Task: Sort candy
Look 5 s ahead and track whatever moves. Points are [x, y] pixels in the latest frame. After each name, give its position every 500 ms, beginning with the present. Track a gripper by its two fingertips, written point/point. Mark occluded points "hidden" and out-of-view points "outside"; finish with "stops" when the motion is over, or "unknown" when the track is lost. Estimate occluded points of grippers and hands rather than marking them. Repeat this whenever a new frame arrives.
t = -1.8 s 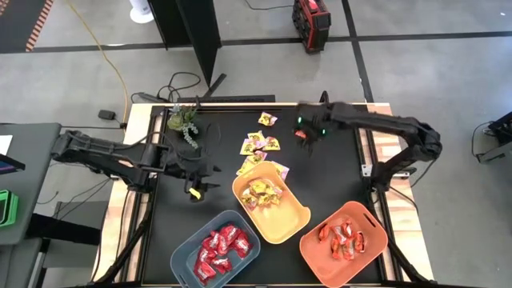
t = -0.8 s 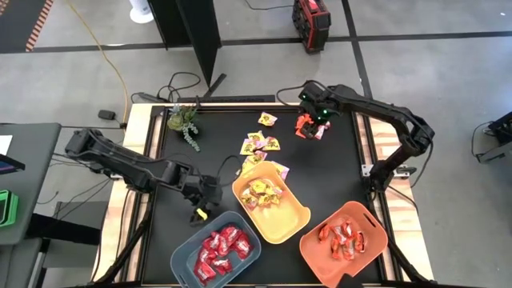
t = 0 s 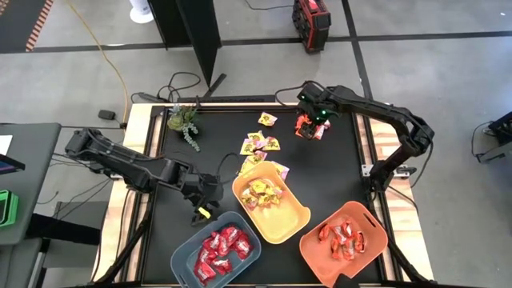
blue plastic bin: [215, 249] [215, 249] [198, 231] [188, 212] [188, 196] stops
robot's left gripper: [219, 208]/[217, 221] [220, 213]/[219, 225] [215, 202]/[215, 205] [200, 177]/[200, 177] [194, 163]/[195, 165] [200, 149]/[208, 162] [214, 126]/[222, 141] [214, 129]/[222, 144] stops

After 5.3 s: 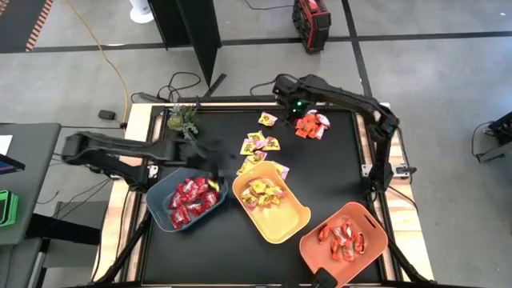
yellow plastic bin: [271, 202] [271, 202] [271, 202] [267, 204] [256, 210] [251, 212] stops
robot's left gripper: [237, 159]/[236, 176] [254, 191]/[244, 207] [250, 207]/[242, 216] [242, 212]/[242, 213] [227, 213]/[227, 213] [224, 213]/[223, 213] [226, 216]/[216, 221] [232, 200]/[220, 211] [231, 191]/[220, 204] [228, 189]/[217, 202] [227, 186]/[217, 199]
robot's right gripper: [288, 125]/[297, 116] [299, 105]/[309, 96] [292, 110]/[302, 99] [291, 112]/[300, 101] [291, 111]/[300, 100] [299, 112]/[310, 105] [306, 116]/[317, 109] [307, 122]/[319, 116] [303, 118]/[315, 113] [303, 115]/[314, 111] [310, 119]/[321, 115]

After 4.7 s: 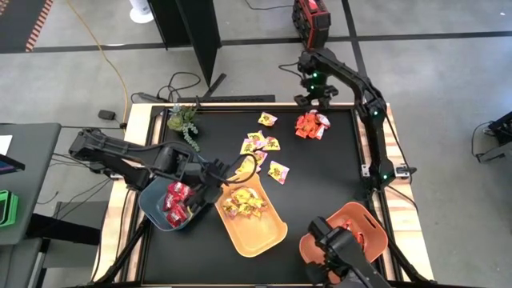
orange plastic bin: [343, 244] [343, 244] [342, 245] [342, 245] [342, 245] [342, 245] [342, 245] [344, 244] [343, 233] [338, 209] [336, 198]
robot's left gripper: [228, 187]/[217, 200] [228, 186]/[217, 199] [228, 186]/[217, 199] [227, 186]/[217, 199] [227, 185]/[216, 199] [229, 178]/[220, 192] stops
robot's right gripper: [308, 114]/[320, 110] [310, 119]/[321, 115] [314, 121]/[318, 120] [303, 117]/[310, 113] [292, 116]/[301, 108] [300, 138]/[303, 132] [343, 212]/[343, 212] [363, 214]/[363, 214] [349, 194]/[349, 194] [323, 175]/[323, 175] [320, 174]/[323, 169]

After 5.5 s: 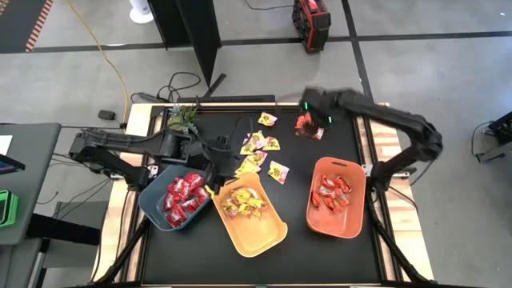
orange wrapped candy: [308, 126] [308, 126] [308, 126] [309, 127] [310, 128] [311, 130] [315, 161] [321, 192] [326, 193] [331, 194] [331, 194]
robot's left gripper: [241, 161]/[236, 178] [233, 159]/[230, 175] [221, 153]/[219, 170] [219, 153]/[217, 170] [219, 153]/[217, 170] [220, 153]/[218, 170] [221, 154]/[219, 171] [221, 156]/[218, 173] [230, 148]/[231, 164] [249, 115]/[252, 127] [265, 109]/[272, 116]
robot's right gripper: [307, 128]/[317, 120] [307, 116]/[317, 110] [307, 123]/[316, 119] [308, 122]/[309, 122] [309, 116]/[309, 116] [318, 128]/[318, 128] [323, 149]/[323, 149] [341, 189]/[341, 189] [339, 193]/[347, 181] [309, 175]/[314, 158] [303, 173]/[306, 155]

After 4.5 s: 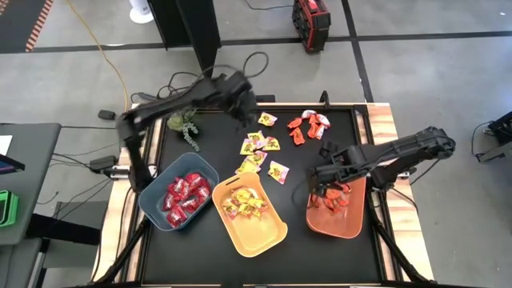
yellow and pink candy packet: [278, 171] [278, 171] [278, 171] [278, 171] hidden hidden hidden [266, 167] [252, 199] [254, 218] [254, 228]
robot's left gripper: [249, 115]/[252, 127] [265, 109]/[272, 116] [265, 110]/[272, 119] [258, 97]/[265, 112] [233, 124]/[239, 140] [219, 133]/[224, 148] stops
robot's right gripper: [309, 175]/[314, 158] [303, 173]/[306, 155] [300, 173]/[302, 155] [287, 173]/[285, 157] [281, 180]/[278, 165] [278, 177]/[277, 169] [271, 158]/[271, 157] [266, 173]/[266, 172] [251, 205]/[248, 198] [253, 195]/[246, 176] [282, 118]/[290, 108]

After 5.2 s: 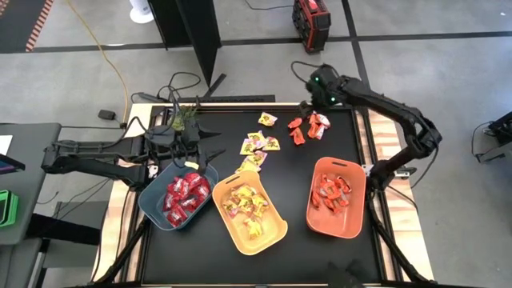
orange and white wrapped candy: [323, 121] [323, 121] [324, 121] [325, 122] [329, 144] [331, 183] [323, 195] stops
robot's right gripper: [299, 110]/[310, 103] [314, 116]/[326, 112] [315, 122]/[325, 118] [320, 120]/[320, 119] [322, 134]/[322, 134] [331, 177]/[333, 173] [319, 162]/[326, 148] [319, 135]/[327, 124] [309, 139]/[316, 129] [308, 139]/[316, 130] [312, 138]/[313, 136]

